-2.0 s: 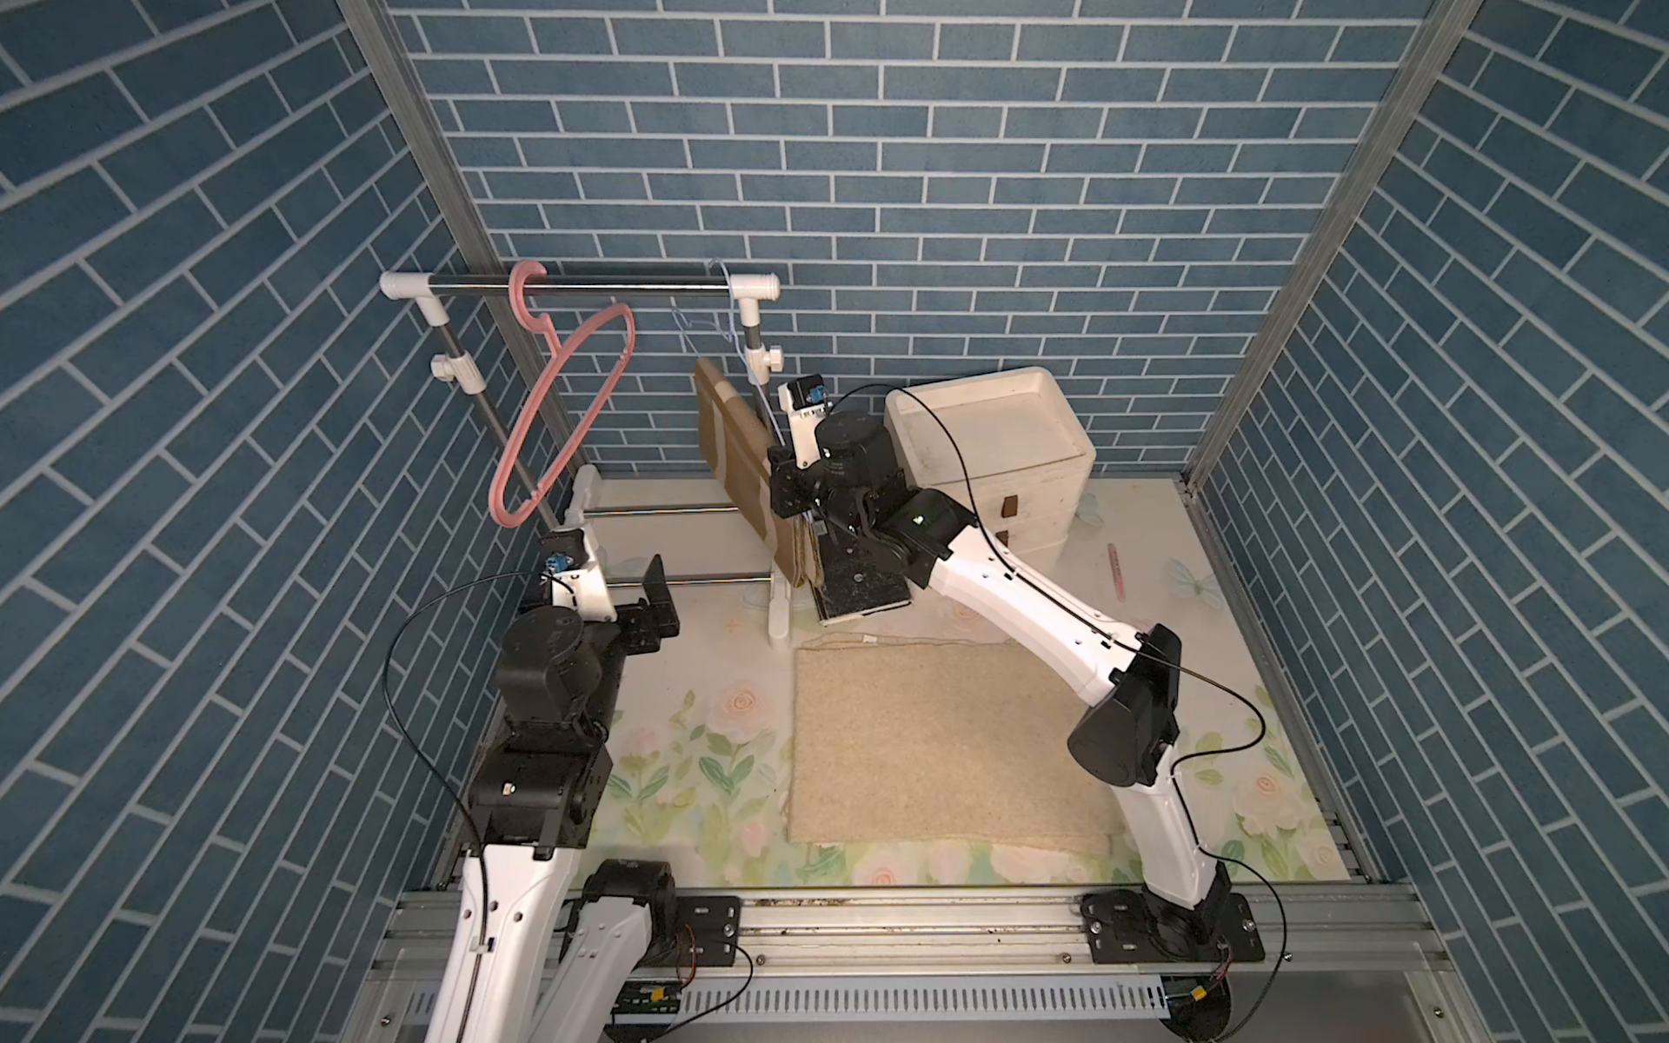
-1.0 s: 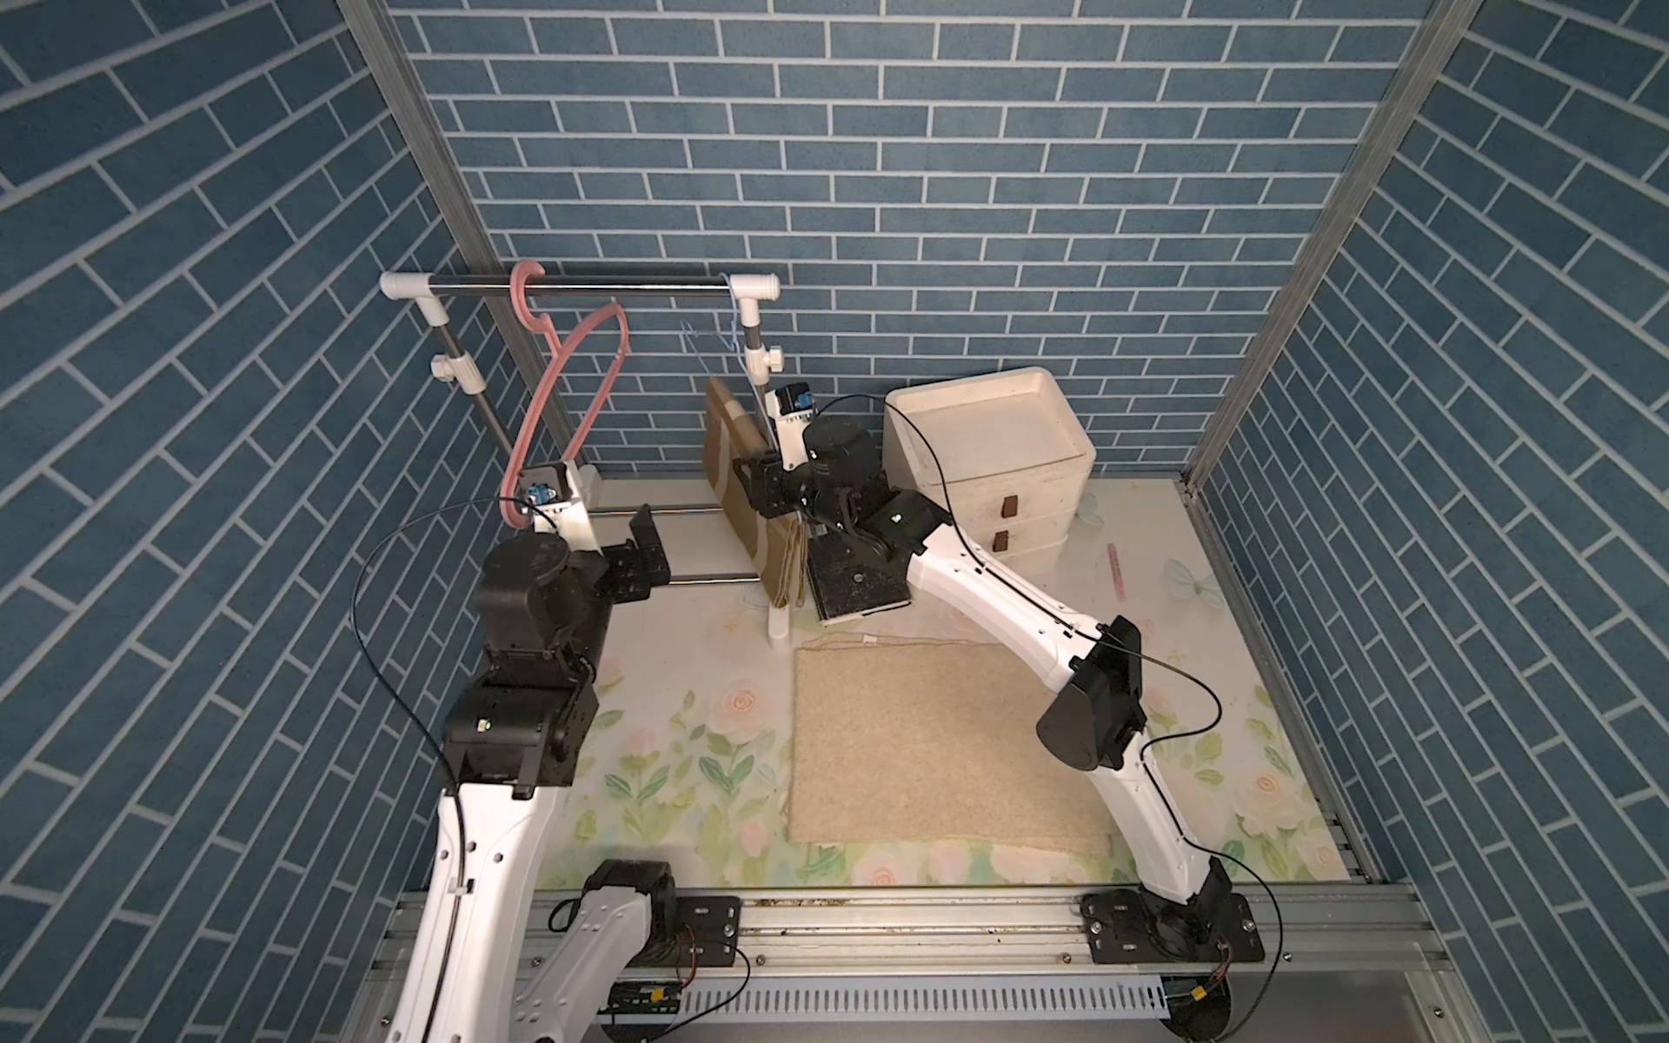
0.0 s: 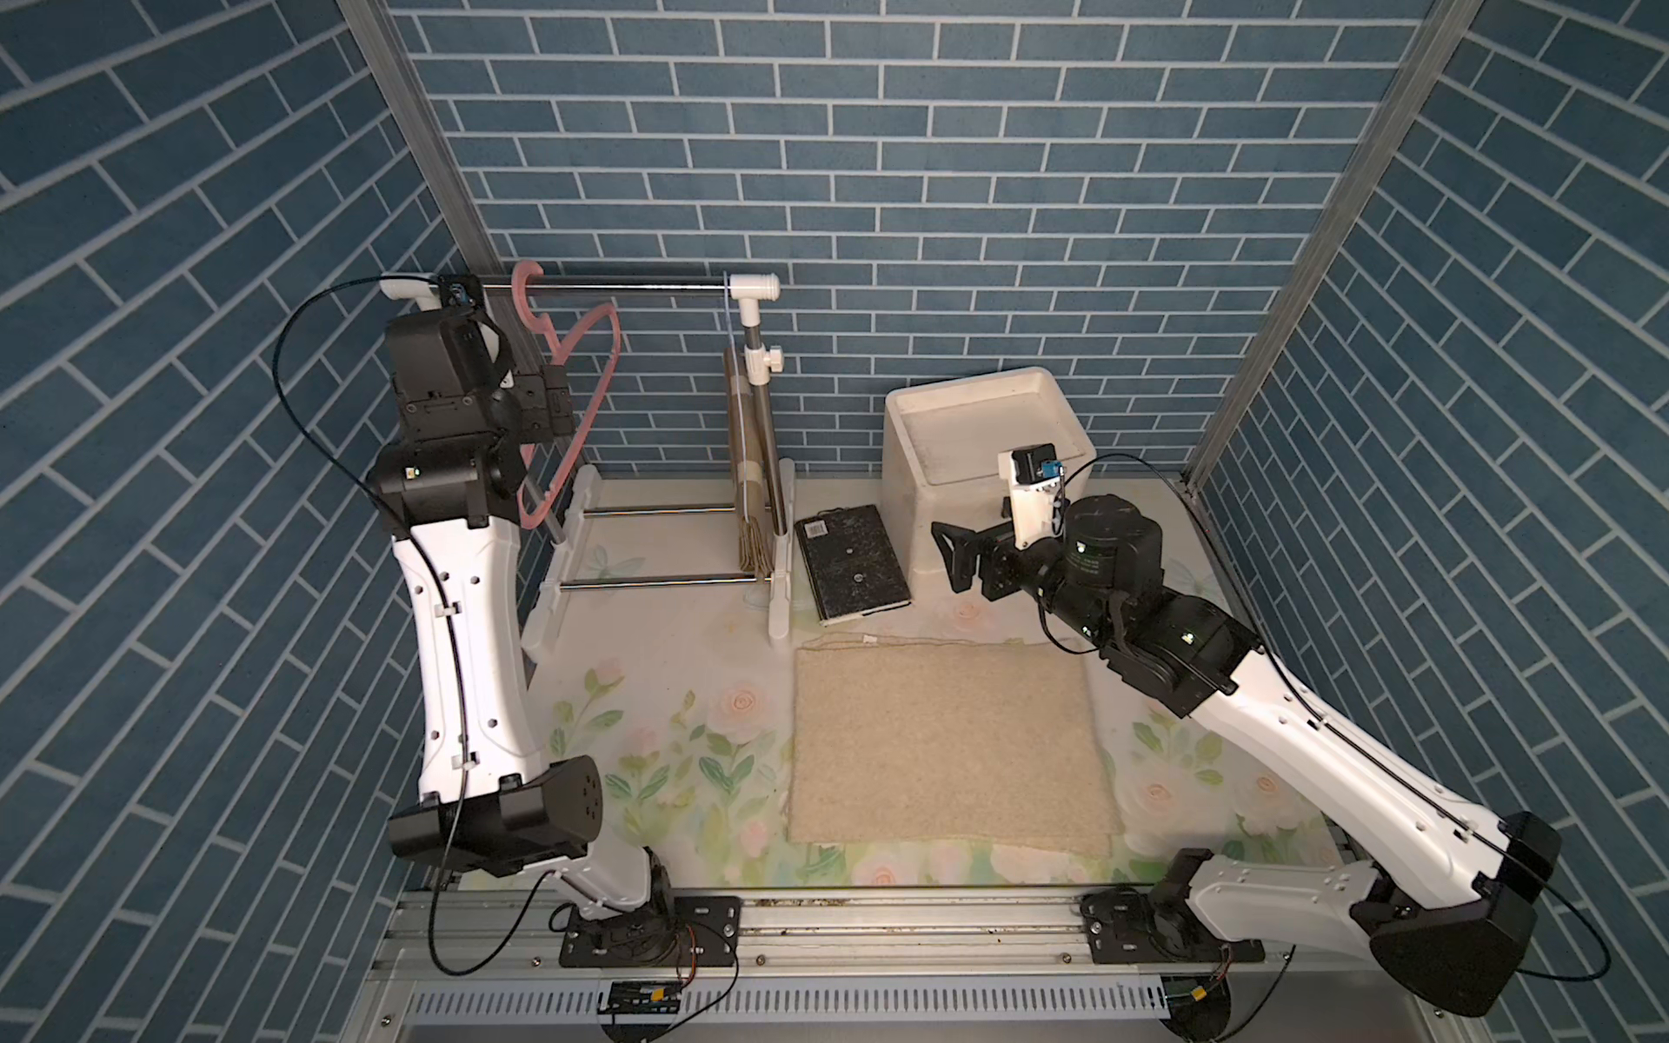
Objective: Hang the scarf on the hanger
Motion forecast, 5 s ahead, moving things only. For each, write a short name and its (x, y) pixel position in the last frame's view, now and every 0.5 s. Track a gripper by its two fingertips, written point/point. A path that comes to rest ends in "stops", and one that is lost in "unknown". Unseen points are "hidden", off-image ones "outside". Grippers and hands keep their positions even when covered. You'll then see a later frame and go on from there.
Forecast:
pink plastic hanger: (566, 396) (564, 396) (562, 396) (551, 402) (572, 473) (658, 456) (674, 468) (677, 499) (724, 492) (767, 458) (797, 451)
robot's left gripper: (442, 388)/(542, 383) (526, 414)/(570, 411) (546, 403)/(552, 403) (530, 404)/(537, 404) (549, 492)/(556, 492) (635, 484)/(641, 485) (646, 485)/(653, 486) (618, 544)/(626, 545) (676, 532)/(683, 535) (699, 497)/(705, 501) (732, 501)/(737, 505)
robot's right gripper: (936, 525)/(1005, 502) (933, 527)/(1001, 504) (926, 529)/(993, 507) (925, 530)/(992, 508) (931, 526)/(992, 510) (894, 491)/(924, 491) (859, 483)/(885, 484) (857, 493)/(888, 493) (852, 487)/(879, 483) (818, 463)/(841, 461) (786, 459)/(798, 462)

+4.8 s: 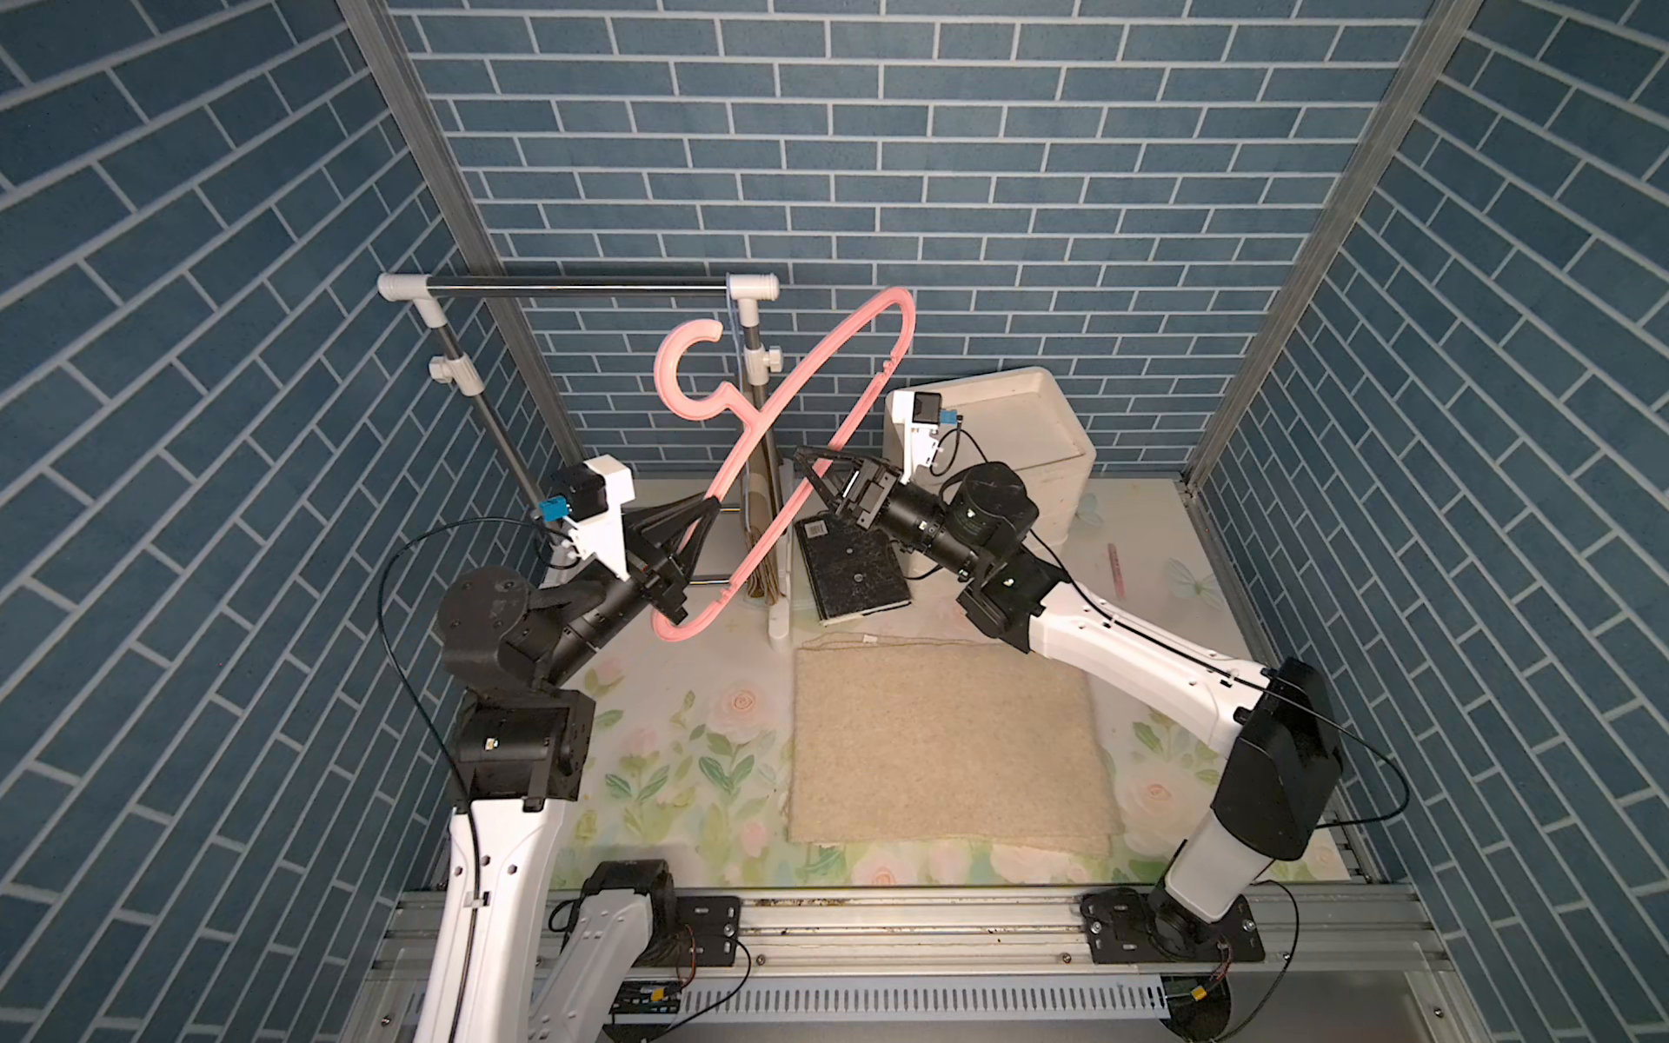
pink plastic hanger: (780, 454) (816, 448) (887, 503) (978, 469) (963, 477) (951, 486) (923, 530) (902, 624) (895, 692) (892, 718) (901, 725)
robot's left gripper: (711, 497)/(717, 501) (755, 505)/(760, 509) (723, 469)/(770, 492) (759, 480)/(791, 490) (798, 484)/(814, 490) (816, 485)/(818, 486) (800, 520)/(803, 521) (802, 606)/(804, 606) (810, 672)/(813, 671) (817, 680)/(821, 679) (825, 685)/(829, 684)
robot's right gripper: (795, 453)/(814, 456) (820, 447)/(821, 448) (886, 500)/(888, 501) (969, 477)/(970, 476) (958, 493)/(958, 492) (956, 493)/(955, 492) (981, 511)/(996, 506) (1067, 561)/(1114, 578) (1070, 672)/(1123, 700) (1059, 724)/(1109, 753) (1045, 729)/(1046, 729)

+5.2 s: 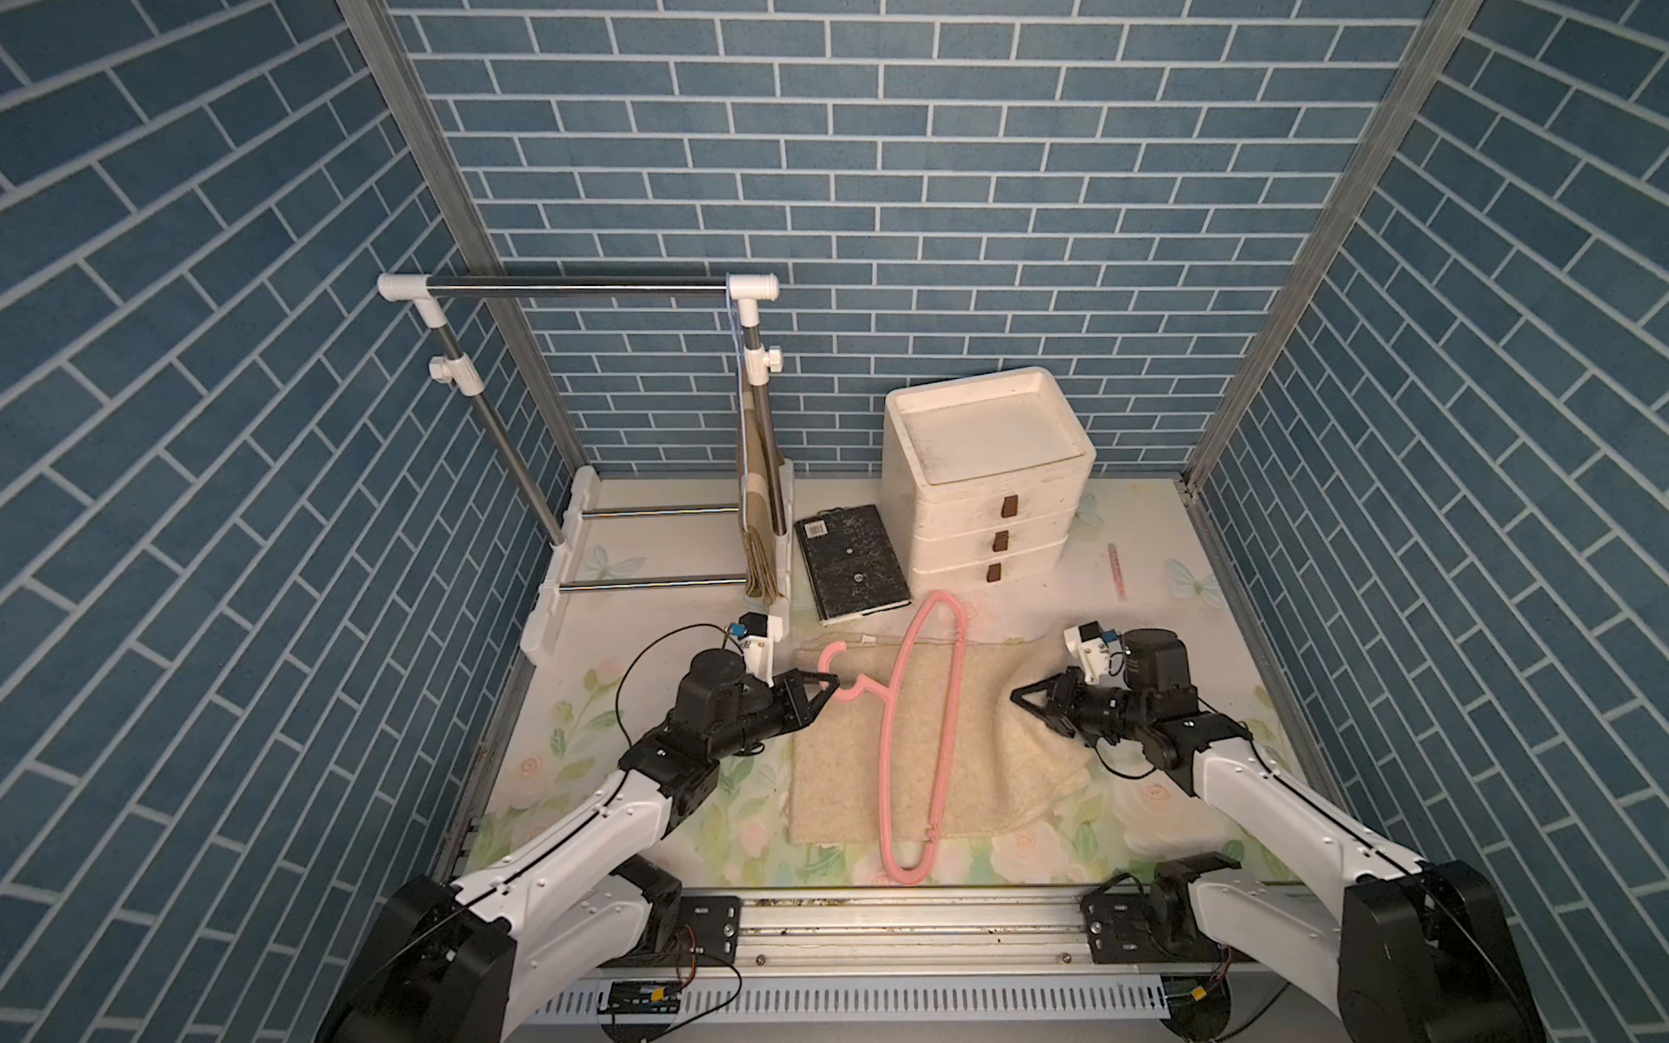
pink plastic hanger: (907, 727) (915, 717) (920, 708) (923, 696) (923, 696) (920, 697) (918, 702) (915, 704) (916, 705) (931, 717) (931, 717)
beige scarf: (936, 741) (897, 733) stops
robot's left gripper: (834, 683)/(838, 682) (847, 674)/(850, 672) (868, 659)/(872, 658) (865, 652)/(869, 651) (867, 651)/(871, 650) (862, 648)/(867, 647) (862, 651)/(867, 650) (864, 651)/(869, 650) (860, 646)/(873, 643) (802, 651)/(831, 637) (841, 676)/(871, 663)
robot's right gripper: (1012, 697)/(1013, 698) (931, 689)/(932, 692) (915, 710)/(916, 712) (928, 679)/(941, 699) (946, 720)/(953, 728) (911, 716)/(920, 724) (925, 648)/(947, 671) (899, 637)/(916, 659) (904, 653)/(909, 659) (920, 663)/(925, 669) (919, 662)/(924, 668)

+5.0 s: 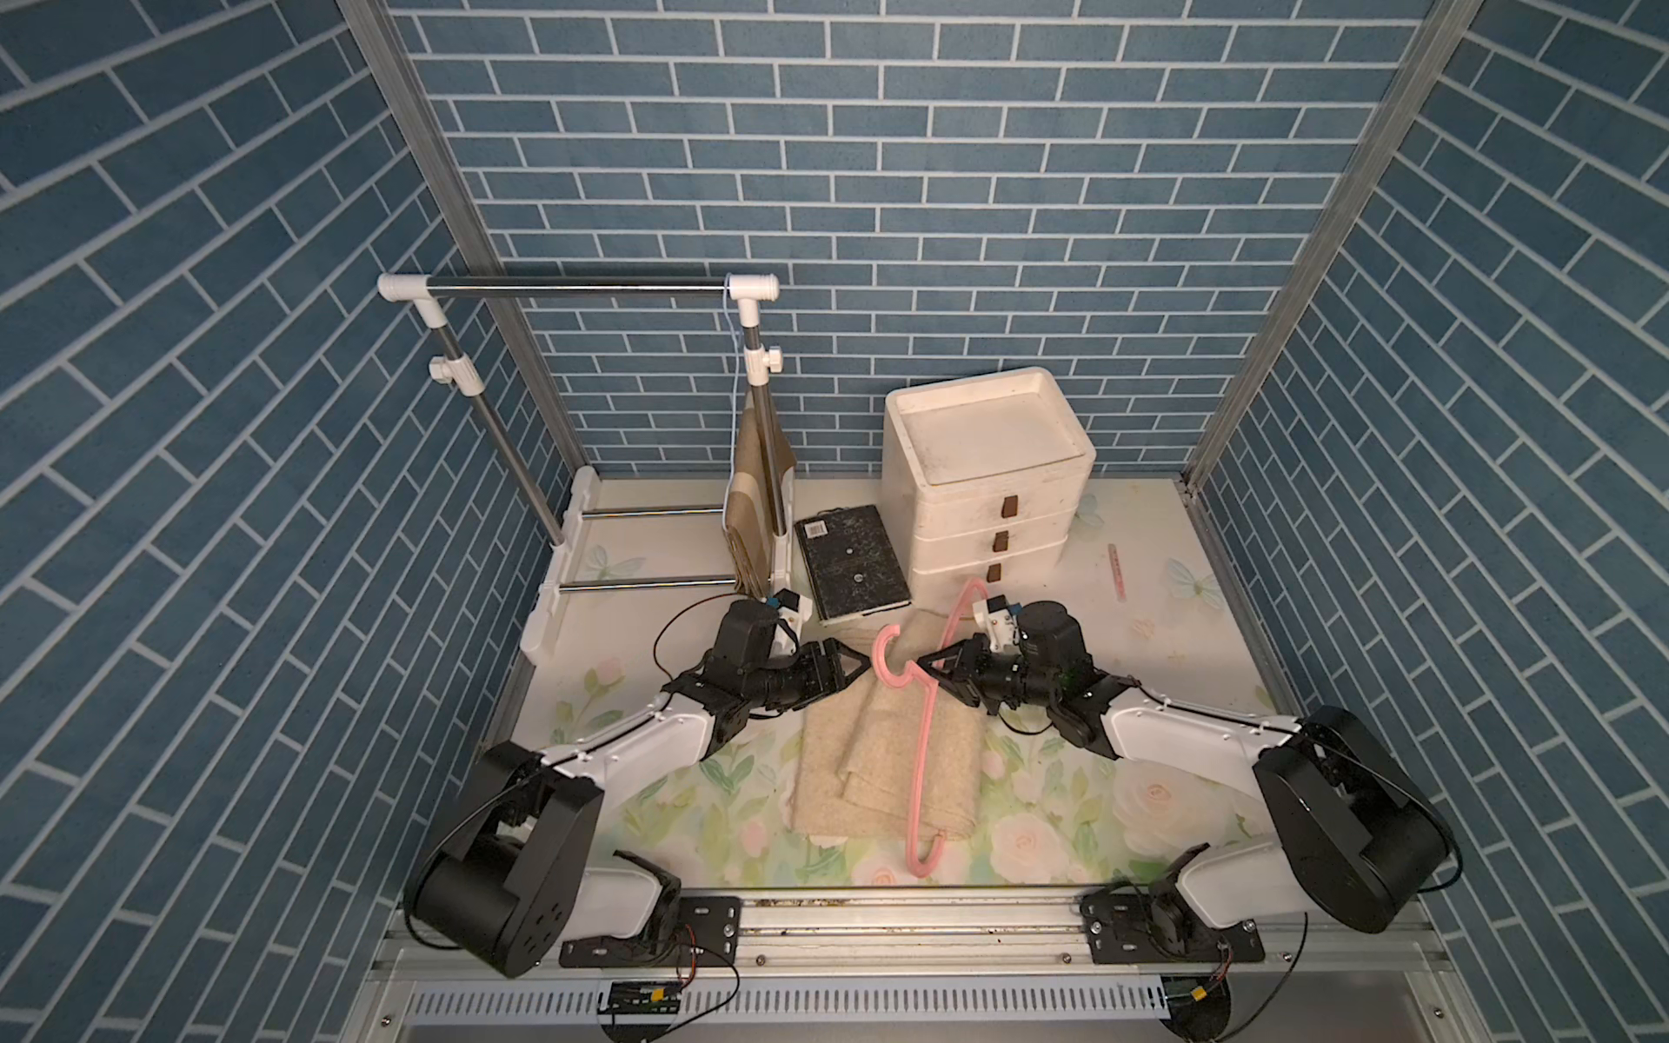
pink plastic hanger: (931, 717) (931, 717) (928, 717) (916, 717) (918, 719) (930, 715) (945, 687) (989, 611) (991, 595) (980, 584) (916, 575)
beige scarf: (892, 730) (892, 730) (890, 730) (882, 728) (873, 735) (874, 731) (906, 714) (981, 661) (983, 649) (979, 637) (932, 629)
robot's left gripper: (839, 676)/(868, 662) (875, 684)/(904, 675) (906, 698)/(910, 697) (862, 677)/(864, 677) (819, 707)/(822, 706) (807, 716)/(817, 713) (795, 653)/(830, 651) (892, 588)/(932, 607) (928, 611)/(964, 633) (949, 630)/(954, 633) (883, 628)/(888, 633)
robot's right gripper: (919, 662)/(924, 669) (919, 661)/(923, 667) (918, 660)/(922, 666) (903, 662)/(906, 668) (907, 663)/(910, 669) (916, 663)/(919, 669) (930, 635)/(933, 641) (987, 556)/(988, 564) (998, 532)/(998, 541) (998, 525)/(997, 533) (998, 502)/(1006, 515)

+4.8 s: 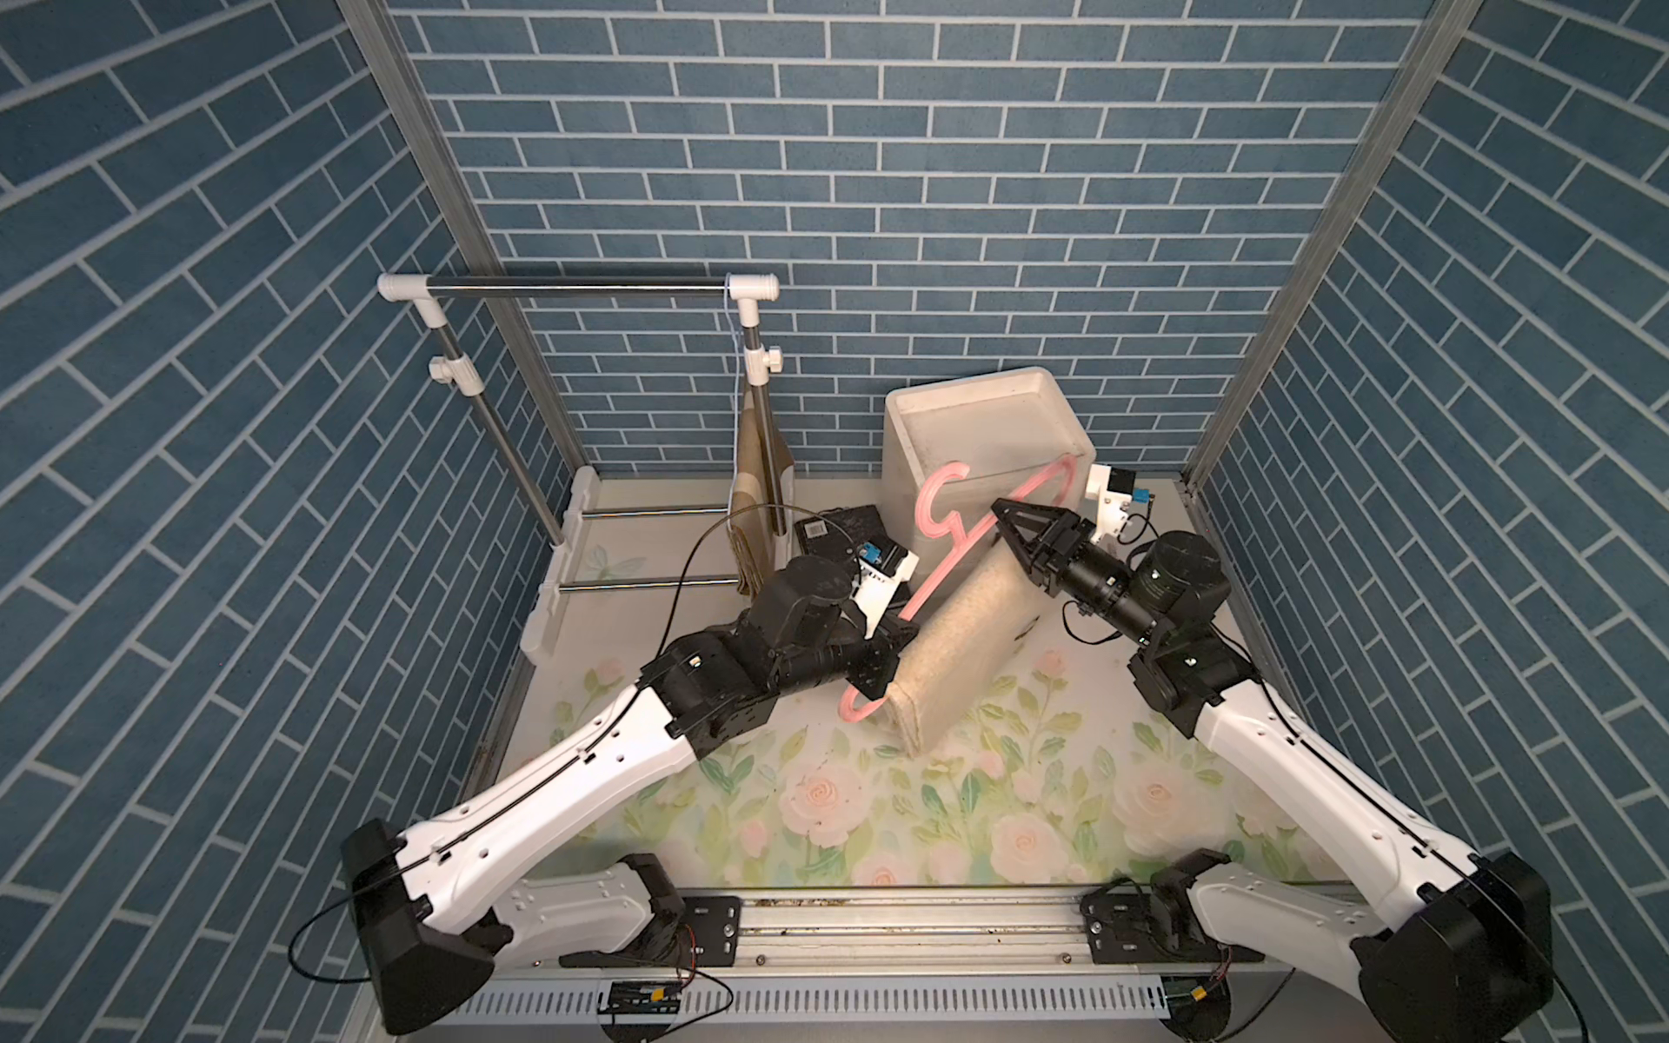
pink plastic hanger: (957, 579) (835, 566) (720, 557) (631, 558) (596, 543) (598, 536) (607, 522) (617, 462) (617, 411) (609, 399) (603, 397)
beige scarf: (970, 634) (857, 619) (755, 609) (688, 611) (645, 593) (651, 587) (645, 581) (647, 525) (646, 475) (646, 460) (635, 459)
robot's left gripper: (912, 625)/(917, 629) (807, 623)/(813, 627) (696, 608)/(704, 611) (616, 618)/(625, 619) (582, 607)/(591, 607) (609, 590)/(617, 590) (605, 568)/(613, 568) (609, 493)/(616, 494) (593, 431)/(600, 432) (599, 423)/(605, 423) (557, 449)/(609, 448)
robot's right gripper: (996, 503)/(998, 516) (1034, 502)/(1050, 512) (1033, 508)/(1050, 520) (1026, 514)/(1042, 527) (1024, 520)/(1041, 533) (1022, 525)/(1039, 538) (1021, 527)/(1038, 539) (1018, 528)/(1034, 542) (1017, 528)/(1033, 542) (1020, 527)/(1037, 542) (1048, 521)/(1075, 542)

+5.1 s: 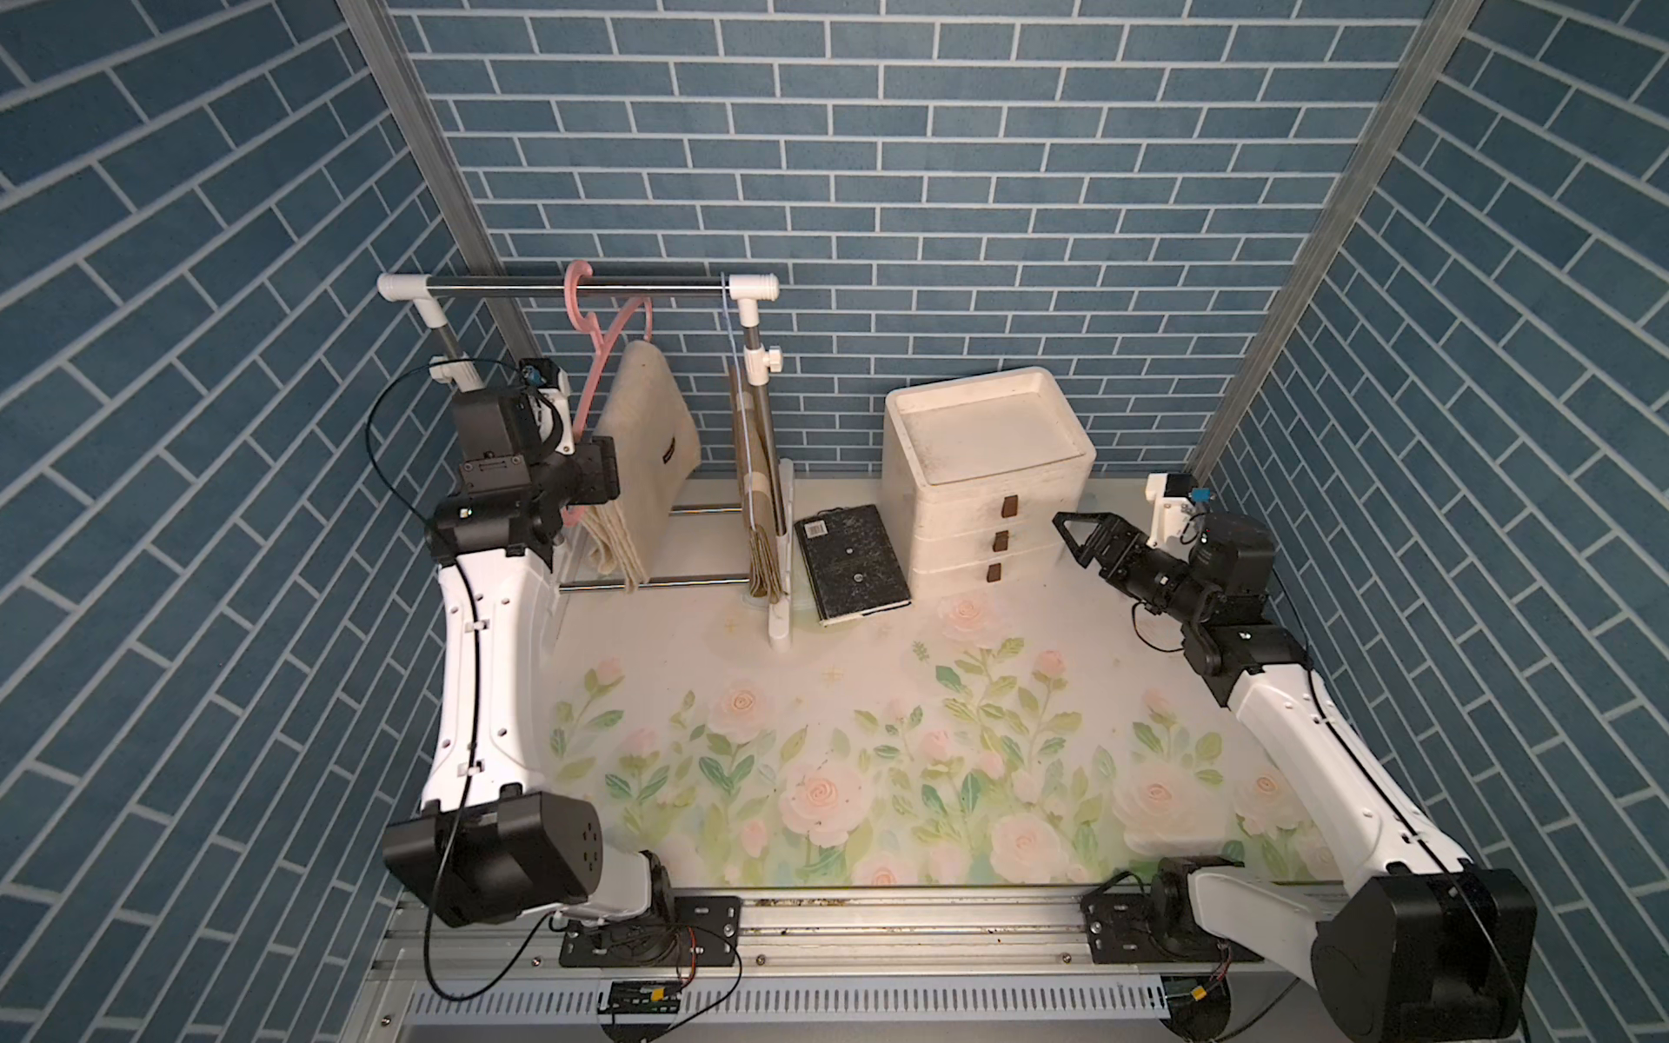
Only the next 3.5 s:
robot's left gripper: (551, 454)/(609, 452) (586, 560)/(651, 560) (618, 624)/(674, 607) (596, 623)/(656, 597) (602, 620)/(664, 598) (627, 626)/(692, 617) stops
robot's right gripper: (1058, 517)/(1089, 539) (1144, 525)/(1204, 553) (1149, 602)/(1218, 626) (1120, 614)/(1188, 626) (1103, 615)/(1170, 619) stops

